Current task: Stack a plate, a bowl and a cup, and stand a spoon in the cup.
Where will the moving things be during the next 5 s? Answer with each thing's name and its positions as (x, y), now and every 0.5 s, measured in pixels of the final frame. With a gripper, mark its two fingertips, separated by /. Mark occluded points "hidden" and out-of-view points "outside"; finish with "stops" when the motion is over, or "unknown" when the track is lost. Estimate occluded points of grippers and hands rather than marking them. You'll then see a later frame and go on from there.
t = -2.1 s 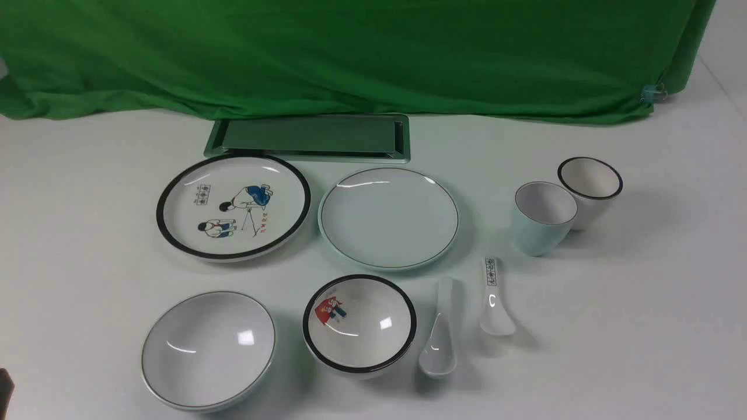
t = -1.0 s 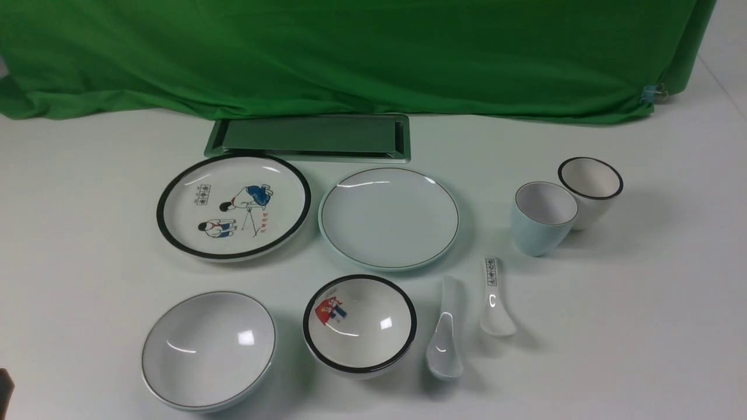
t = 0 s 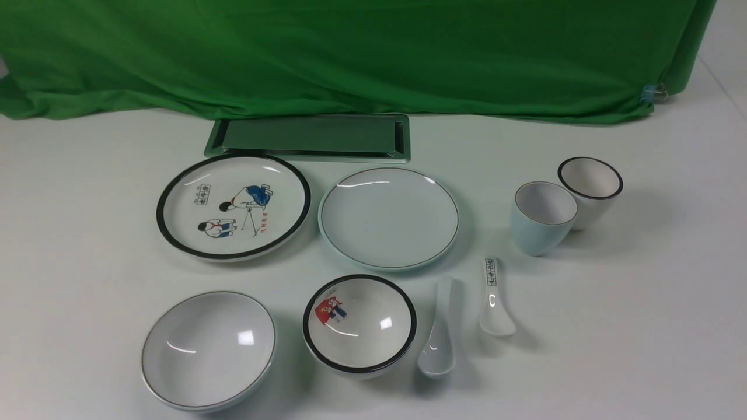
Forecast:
pale blue bowl: (209, 352) (209, 352) (209, 352) (212, 350) (248, 282) (326, 187) (389, 195) (390, 207) stops
robot's left gripper: outside outside (73, 316)/(77, 318) (136, 345)/(176, 351) (164, 292)/(167, 292) (305, 177)/(307, 177) (351, 191)/(354, 192) (326, 165)/(359, 171) (279, 19)/(310, 28) (289, 30)/(312, 37) (289, 29)/(313, 37)
robot's right gripper: outside outside (730, 280)/(731, 279) (703, 287)/(705, 285) (702, 276)/(704, 275) (690, 274)/(692, 273) (682, 265)/(684, 264) (603, 207)/(640, 192) (551, 219)/(592, 207) (556, 207)/(600, 206) (539, 203)/(581, 206)

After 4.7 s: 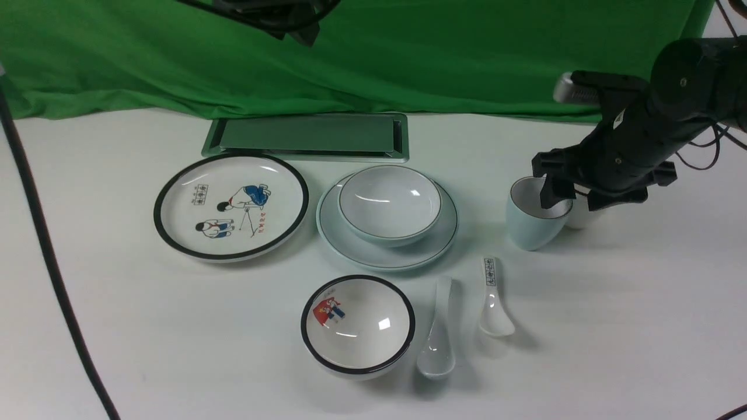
pale blue cup: (539, 212) (538, 212) (539, 206) (456, 180) (404, 181) (395, 188) stops
plain pale blue spoon: (441, 334) (441, 334) (441, 334) (441, 334) (441, 334) (441, 334) (441, 334) (441, 334) (441, 334) (430, 188) (410, 161)
robot's left gripper: (289, 30)/(312, 37) (289, 29)/(313, 37) (281, 33)/(304, 41) outside/(237, 5) (159, 196)/(188, 208) (168, 185)/(197, 197) (170, 215)/(199, 227) (193, 232)/(221, 244) (195, 232)/(222, 244) (195, 229)/(222, 241) (190, 205)/(217, 218)
robot's right gripper: (545, 200)/(588, 202) (536, 212)/(578, 216) (555, 223)/(561, 223) (468, 134)/(475, 132) (417, 179)/(423, 177) (420, 157)/(461, 138) (470, 248)/(508, 227) (435, 301)/(473, 286) (428, 304)/(467, 293) (417, 184)/(431, 178) (366, 48)/(380, 43)

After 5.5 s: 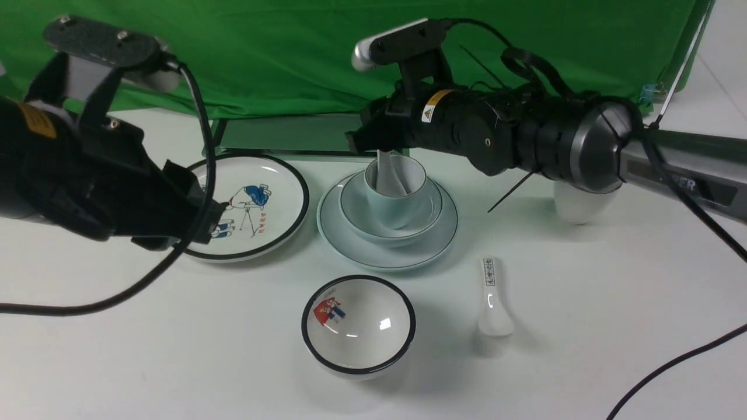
robot's left gripper: (183, 203)/(211, 216) (22, 282)/(37, 288) outside outside outside outside outside outside outside outside (4, 382)/(6, 382)
robot's right gripper: (365, 117)/(384, 109) outside (656, 29)/(663, 26) (733, 84)/(744, 77) (739, 138)/(742, 135) outside outside outside outside outside outside

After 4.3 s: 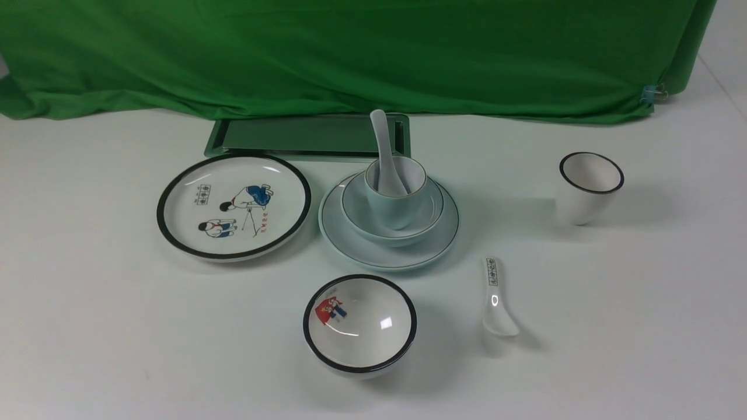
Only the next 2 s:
robot's left gripper: outside (4, 382)/(5, 382) stops

